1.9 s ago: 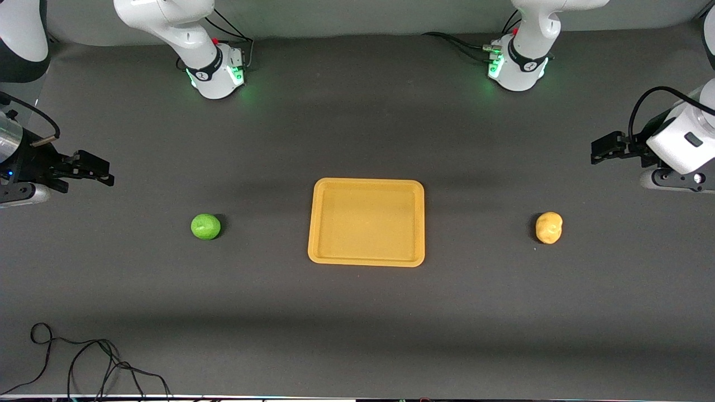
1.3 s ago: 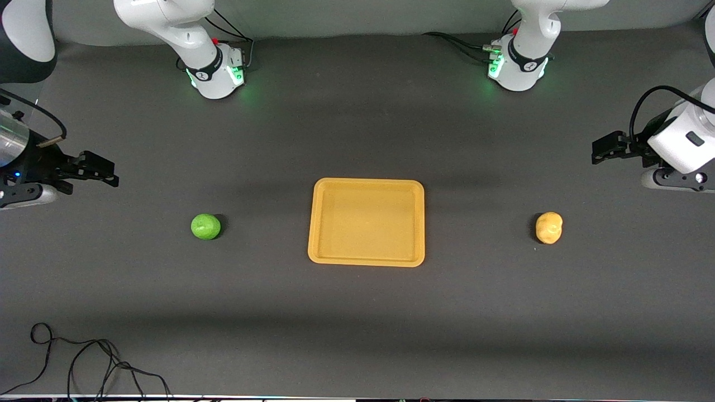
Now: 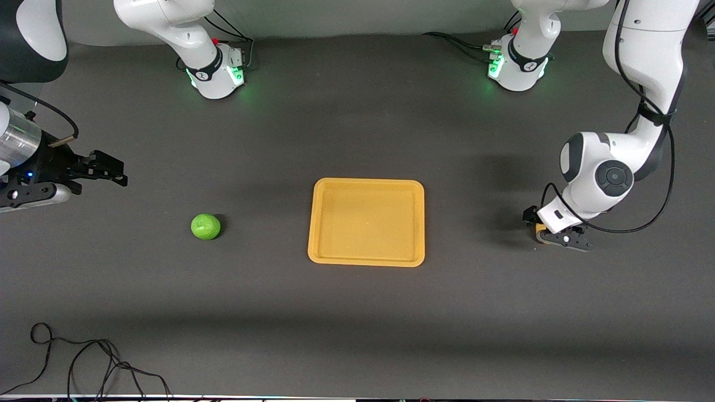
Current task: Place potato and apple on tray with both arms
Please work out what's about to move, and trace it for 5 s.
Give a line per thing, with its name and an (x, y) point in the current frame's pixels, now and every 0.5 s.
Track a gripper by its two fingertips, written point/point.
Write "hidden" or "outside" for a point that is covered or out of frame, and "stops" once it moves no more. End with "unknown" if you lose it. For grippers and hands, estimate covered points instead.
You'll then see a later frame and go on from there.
yellow potato: (549, 228) (544, 227) (555, 224) (556, 217) (479, 208) (449, 214) (420, 220) (406, 221) (403, 220) stops
robot's left gripper: (529, 223)/(560, 230) (525, 225)/(555, 233) (529, 228)/(551, 234) (572, 217)/(599, 220) (466, 213)/(493, 211) (397, 222)/(419, 219) (393, 225)/(415, 223) (391, 224)/(412, 222) (389, 227)/(415, 224) (402, 219)/(435, 215) (497, 204)/(537, 204)
robot's right gripper: (82, 190)/(124, 182) (83, 190)/(124, 182) (78, 189)/(120, 182) (76, 192)/(119, 186) (77, 194)/(119, 188) (79, 194)/(121, 188) (78, 194)/(120, 189) (79, 196)/(121, 190) (80, 197)/(122, 192) (87, 198)/(129, 191) (93, 199)/(135, 192)

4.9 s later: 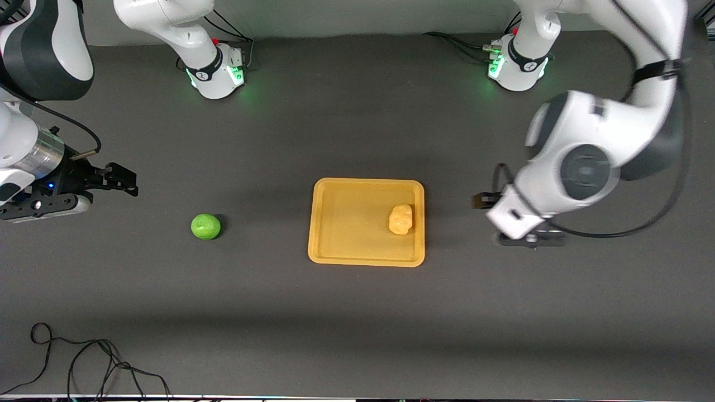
green apple: (206, 227) (206, 227) (206, 227) (206, 227) (206, 227) (205, 227) (211, 229) (257, 228) (304, 226) (344, 225) (349, 224)
robot's left gripper: (484, 205)/(523, 205) (566, 182)/(609, 185) (584, 162)/(630, 166) (596, 151)/(642, 155) stops
robot's right gripper: (93, 199)/(135, 192) (93, 199)/(134, 192) (117, 221)/(154, 216) (178, 235)/(208, 230) (186, 229)/(215, 225) (188, 228)/(214, 225) (190, 231)/(213, 228) (217, 222)/(244, 219) (307, 214)/(333, 214) (329, 224)/(352, 225) (329, 222)/(359, 226)

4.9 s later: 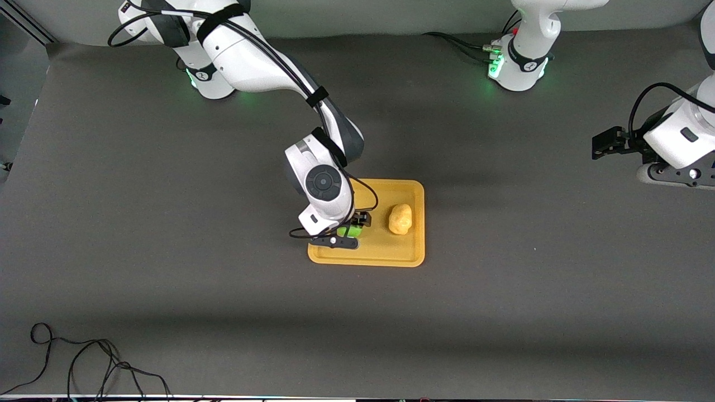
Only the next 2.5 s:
robot's right gripper: (330, 222)/(359, 225) (324, 230)/(355, 234) (264, 237)/(299, 243) (137, 213)/(176, 213) (100, 200)/(139, 198) (97, 192)/(139, 188)

